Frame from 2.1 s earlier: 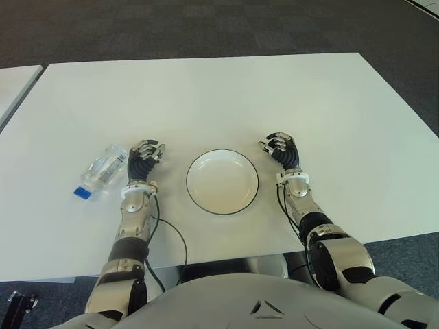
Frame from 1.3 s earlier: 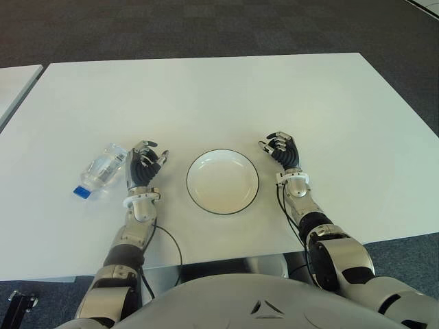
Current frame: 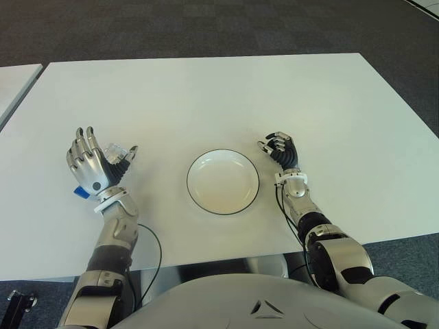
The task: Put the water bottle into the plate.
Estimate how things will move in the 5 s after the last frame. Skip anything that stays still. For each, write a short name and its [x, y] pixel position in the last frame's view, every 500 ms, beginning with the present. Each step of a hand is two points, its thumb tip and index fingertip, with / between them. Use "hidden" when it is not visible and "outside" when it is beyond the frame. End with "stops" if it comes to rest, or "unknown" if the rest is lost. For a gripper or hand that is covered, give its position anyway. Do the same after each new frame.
clear water bottle with blue cap: [102, 171] [102, 170] [101, 166] [99, 160] [101, 155] [102, 150] [104, 150] [108, 152] [109, 152] [110, 152] [113, 151]
left robot hand: [136, 146]/[91, 127] [130, 147]/[86, 136] [128, 149]/[87, 138] [128, 150]/[92, 135] [133, 150]/[99, 132] [137, 151]/[107, 130] [138, 148]/[111, 133] [140, 147]/[112, 134] [141, 146]/[112, 134] stops

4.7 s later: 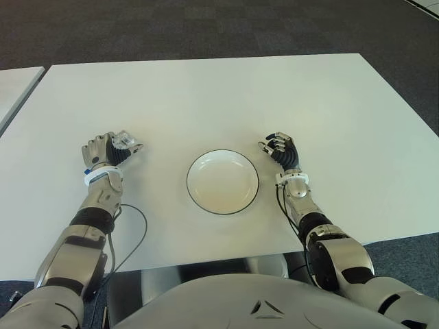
clear water bottle with blue cap: [111, 151] [114, 151] [133, 143] [153, 134] [176, 128] [204, 138] [222, 157] [233, 180] [234, 180] [232, 180] [229, 179]
left robot hand: [143, 145]/[115, 133] [145, 146]/[117, 132] [165, 140]/[138, 122] [184, 134]/[159, 112] [206, 132]/[185, 104] [233, 148]/[220, 115] [248, 173]/[243, 139] [257, 202]/[259, 166] [257, 204]/[259, 169] [254, 204]/[258, 168] [252, 203]/[262, 163]

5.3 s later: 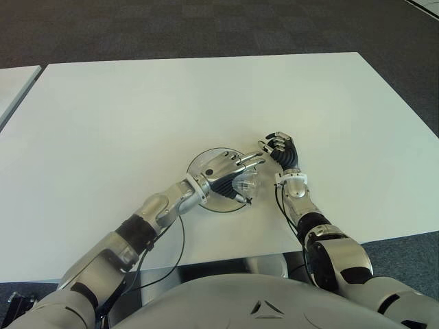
clear water bottle with blue cap: [227, 178] [223, 173] [215, 167] [215, 164] [214, 162] stops
white plate with dark rim: [222, 180] [218, 175] [213, 171] stops
left robot hand: [251, 203]/[265, 160] [246, 197]/[259, 154] [242, 191]/[248, 147] [239, 178]/[236, 135] [235, 166]/[224, 122] [230, 158]/[212, 114] [219, 154]/[193, 113] [197, 146]/[168, 114] [169, 136]/[148, 118] [164, 138]/[148, 124] [164, 142]/[152, 132]

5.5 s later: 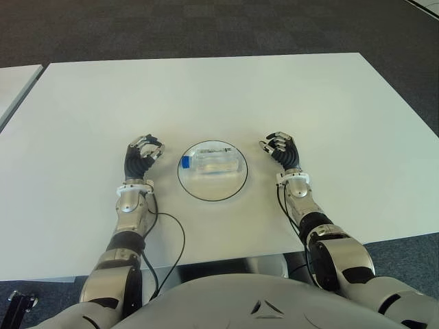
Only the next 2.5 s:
left robot hand: [164, 146]/[157, 139] [167, 144]/[162, 139] stops

